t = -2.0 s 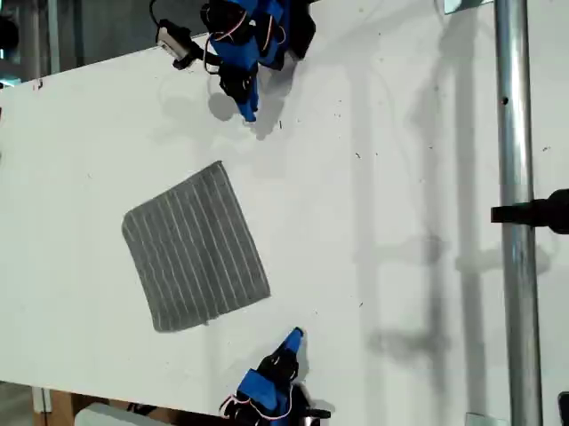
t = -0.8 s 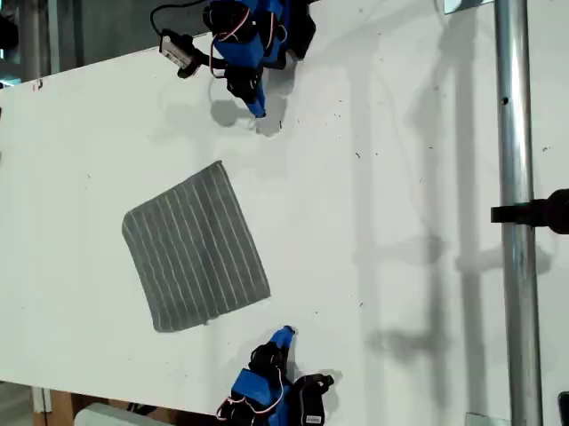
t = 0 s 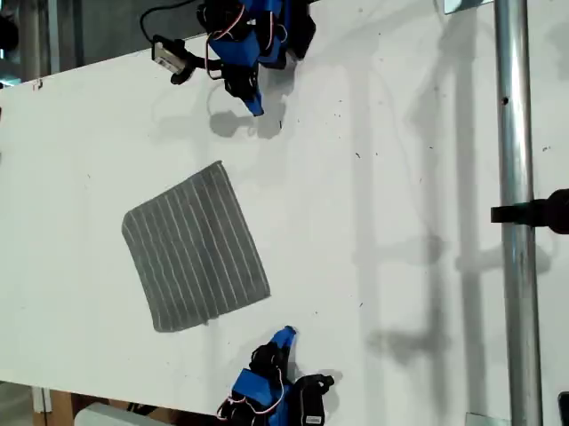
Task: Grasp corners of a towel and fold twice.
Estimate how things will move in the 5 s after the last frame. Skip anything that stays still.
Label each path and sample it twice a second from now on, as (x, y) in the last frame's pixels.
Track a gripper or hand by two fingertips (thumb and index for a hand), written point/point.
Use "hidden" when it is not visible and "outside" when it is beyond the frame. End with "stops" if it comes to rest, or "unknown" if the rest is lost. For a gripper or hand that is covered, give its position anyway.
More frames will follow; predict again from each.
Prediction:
human hand: outside outside outside (552, 75)/(563, 55) (550, 80)/(553, 62) (554, 82)/(546, 68) stops
robot's left gripper: (291, 330)/(291, 330) (293, 331)/(293, 331) (295, 332)/(295, 331) (295, 332)/(295, 331) (295, 332)/(295, 331) (295, 332)/(295, 331) (274, 323)/(274, 323) (241, 297)/(241, 297) (222, 290)/(226, 282) (224, 289)/(234, 270) (241, 284)/(251, 266)
robot's right gripper: (254, 114)/(254, 114) (200, 148)/(192, 135) (202, 163)/(186, 145) (204, 170)/(188, 153) (207, 173)/(193, 157) (209, 180)/(208, 179) stops

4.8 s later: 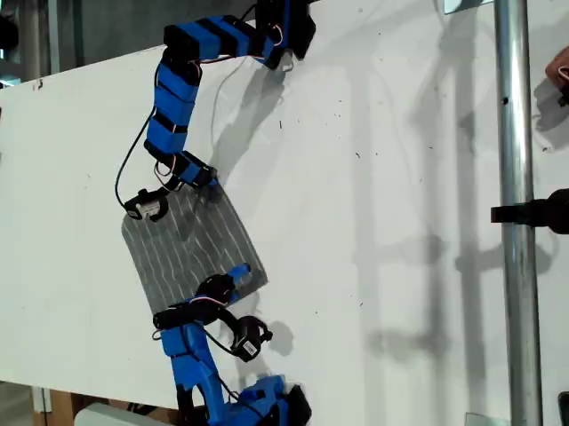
grey striped towel: (193, 250) (191, 250) (197, 247) (215, 240) (256, 232) (267, 229) (246, 230) (226, 231) (231, 231) (238, 231) (240, 230)
robot's left gripper: (234, 287)/(244, 269) (248, 285)/(257, 267) (245, 281)/(246, 280) (260, 279)/(260, 279) (312, 298)/(313, 298) (323, 301)/(323, 301) (250, 283)/(251, 282) (201, 290)/(201, 290) (234, 292)/(234, 292) (256, 300)/(256, 300) (244, 311)/(248, 299)
robot's right gripper: (211, 179)/(210, 179) (211, 178)/(211, 178) (211, 178)/(211, 178) (235, 172)/(235, 172) (281, 153)/(280, 153) (294, 153)/(293, 153) (224, 165)/(223, 164) (176, 171)/(176, 171) (211, 171)/(211, 171) (239, 173)/(239, 172) (236, 163)/(235, 163)

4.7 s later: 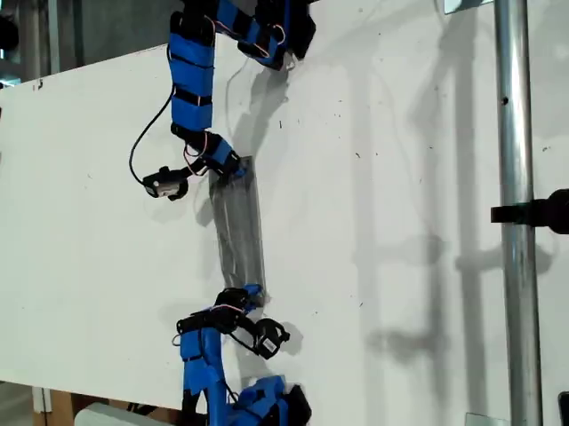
grey striped towel: (238, 231) (242, 229) (244, 227) (244, 227) (244, 227) (247, 233) (261, 194) (272, 172) (267, 189) stops
robot's left gripper: (252, 305)/(257, 295) (237, 325)/(240, 311) (253, 331)/(253, 329) (281, 327)/(281, 327) (282, 329)/(282, 329) (284, 330)/(284, 330) (285, 331)/(285, 331) (285, 330)/(285, 330) (286, 330)/(286, 330) (290, 329)/(290, 329) (292, 331)/(292, 329)
robot's right gripper: (239, 169)/(238, 168) (229, 155)/(220, 140) (244, 115)/(246, 100) (242, 117)/(243, 90) (227, 141)/(230, 112) (237, 188)/(238, 174) (245, 134)/(245, 133) (247, 167)/(247, 166) (240, 208)/(234, 179) (225, 150)/(227, 122) (252, 122)/(255, 111)

